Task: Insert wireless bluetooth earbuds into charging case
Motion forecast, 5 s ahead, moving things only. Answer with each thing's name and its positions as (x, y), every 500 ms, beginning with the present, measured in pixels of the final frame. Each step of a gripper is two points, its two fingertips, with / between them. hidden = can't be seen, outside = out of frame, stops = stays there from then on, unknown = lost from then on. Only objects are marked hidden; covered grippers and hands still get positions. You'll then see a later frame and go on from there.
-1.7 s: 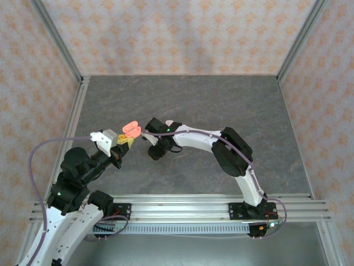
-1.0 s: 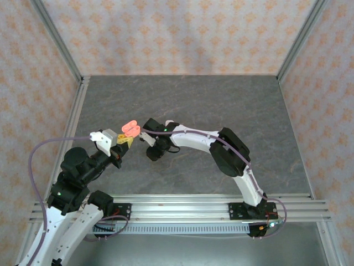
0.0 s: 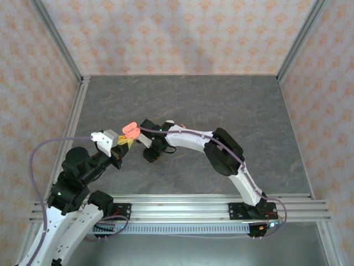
pink charging case: (131, 131) (131, 131) (131, 130) (131, 130) (131, 130) (131, 130) (132, 131) (142, 130) (148, 127) (153, 123) (154, 122)
pink earbud: hidden hidden hidden (153, 157) (153, 157) (154, 156) hidden hidden hidden (150, 120) (149, 120)
robot's left gripper: (129, 138)/(129, 138) (129, 138)/(129, 138) (129, 138)/(129, 138) (129, 137)/(129, 138) (129, 137)/(129, 138) (128, 137)/(129, 138) (129, 137)/(130, 138) (138, 137)/(139, 138) (146, 132)/(146, 132) (152, 129)/(152, 129) (152, 126)/(152, 126)
robot's right gripper: (149, 160)/(152, 155) (150, 160)/(152, 155) (150, 160)/(153, 155) (149, 156)/(153, 150) (149, 156)/(154, 150) (152, 156)/(155, 152) (155, 150)/(156, 149) (161, 122)/(161, 122) (165, 105)/(165, 105) (153, 114)/(154, 114) (150, 117)/(150, 117)

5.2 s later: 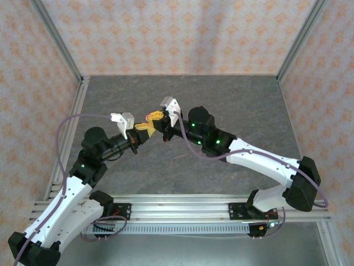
robot's right gripper: (150, 118)/(150, 118) (148, 121)/(149, 121) (148, 124)/(149, 122) (144, 126)/(148, 119) (146, 120)/(152, 113) (149, 118)/(152, 115) (150, 124)/(151, 123) (152, 122)/(153, 122) (152, 122)/(152, 122) (150, 126)/(150, 126) (152, 125)/(152, 125)

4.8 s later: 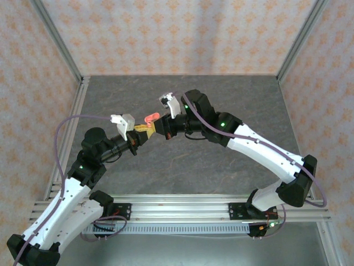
pink earbud: hidden hidden (183, 127) (183, 127) (183, 127) (183, 128) (185, 130) (187, 134) (189, 137) hidden hidden
robot's right gripper: (152, 126)/(152, 126) (153, 124)/(153, 124) (164, 117)/(164, 117) (180, 115)/(181, 115) (179, 121)/(179, 121) (179, 125)/(179, 125) (184, 126)/(184, 126) (191, 133)/(192, 133) (187, 134)/(190, 134) (184, 138)/(187, 139) (188, 138)/(192, 139)

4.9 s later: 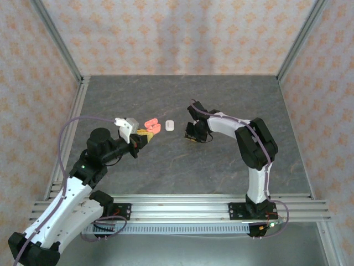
pink charging case: (153, 127) (153, 127) (154, 127) (155, 127) (156, 127) (156, 127) (157, 125) (158, 123) stops
pink earbud: (152, 130) (153, 130) (153, 130) (154, 130) (155, 129) (155, 129) (156, 127) (157, 125) stops
pink earbud: hidden hidden (190, 135) (190, 135) (190, 135) (189, 136) hidden hidden hidden (164, 115) (162, 117)
robot's left gripper: (150, 132)/(150, 132) (150, 132)/(150, 132) (151, 132)/(151, 132) (153, 131)/(153, 132) (153, 132)/(153, 132) (153, 132)/(153, 132) (154, 131)/(154, 132) (156, 128)/(156, 128) stops
robot's right gripper: (187, 138)/(191, 139) (189, 134)/(194, 134) (190, 131)/(196, 133) (189, 133)/(196, 136) (189, 134)/(193, 135) (189, 135)/(191, 135) (190, 125)/(191, 125) (182, 110)/(183, 110) (172, 111)/(173, 111) (166, 111)/(167, 111) (164, 114)/(165, 114)

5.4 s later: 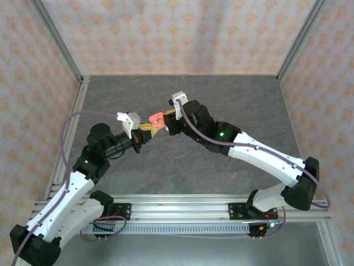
pink charging case: (158, 121) (158, 121) (158, 120) (157, 120) (157, 119) (157, 119) (165, 119) (178, 119) (181, 121) (174, 125) (171, 145)
pink earbud: (157, 124) (157, 124) (157, 123) (156, 122) (156, 121) (156, 121) (164, 121) (176, 121) hidden hidden hidden
pink earbud: (162, 117) (161, 119) (161, 119) (161, 118) (161, 118) (161, 118) (170, 118) (182, 119) hidden hidden hidden
robot's left gripper: (155, 127)/(155, 127) (155, 127)/(155, 127) (155, 126)/(155, 126) (155, 125)/(155, 125) (155, 124)/(155, 124) (154, 125)/(155, 125) (163, 122)/(163, 122) (175, 124)/(175, 124) (176, 124)/(176, 124) (170, 124)/(170, 124) (167, 146)/(167, 146)
robot's right gripper: (164, 116)/(166, 114) (162, 118)/(165, 116) (158, 114)/(165, 111) (163, 116)/(164, 116) (161, 118)/(162, 118) (159, 118)/(160, 117) (182, 97)/(189, 95) (173, 107)/(177, 107) (175, 111)/(178, 112) (185, 110)/(191, 109) (198, 114)/(207, 114)

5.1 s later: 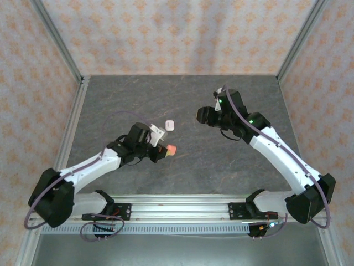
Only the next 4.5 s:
pink charging case: (170, 150) (171, 162) stops
robot's left gripper: (169, 151)/(169, 151) (170, 163)/(170, 163) (165, 157)/(171, 160) (149, 126)/(164, 134) (114, 108)/(134, 110) (108, 114)/(128, 114) (107, 115)/(128, 116) (109, 125)/(128, 125) stops
robot's right gripper: (198, 116)/(208, 115) (204, 122)/(221, 121) (219, 121)/(241, 120) (243, 121)/(265, 124) (249, 124)/(270, 128) (253, 123)/(272, 129) (245, 123)/(264, 128) stops

